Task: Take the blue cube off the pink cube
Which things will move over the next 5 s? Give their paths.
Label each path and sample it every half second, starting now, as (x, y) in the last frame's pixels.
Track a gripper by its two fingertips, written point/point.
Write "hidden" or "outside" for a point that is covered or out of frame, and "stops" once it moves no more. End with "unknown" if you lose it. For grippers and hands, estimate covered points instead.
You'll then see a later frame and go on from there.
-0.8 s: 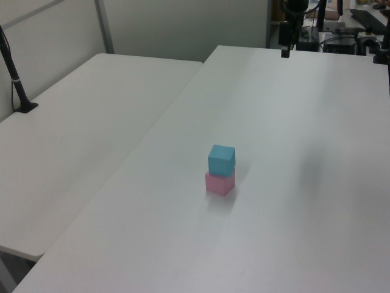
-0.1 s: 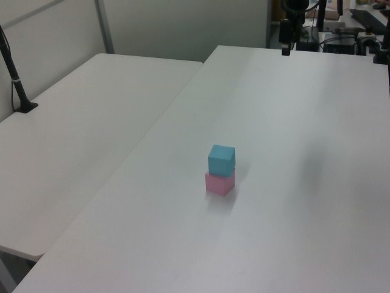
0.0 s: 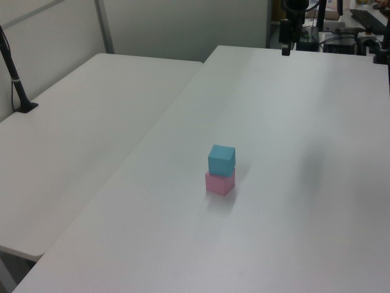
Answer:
blue cube: (222, 161) (222, 161) (222, 161) (222, 161) (223, 154) (236, 118) (262, 82) (278, 75) (281, 79) stops
gripper: (295, 44)/(286, 56) (279, 67)/(270, 78) (248, 120)/(236, 134) (230, 144)/(215, 160) (224, 155)/(215, 166) (235, 113)/(228, 122) (269, 73)/(264, 81) (281, 73)/(277, 80) (282, 69)/(275, 80) (262, 58)/(253, 71) (274, 45)/(265, 58)

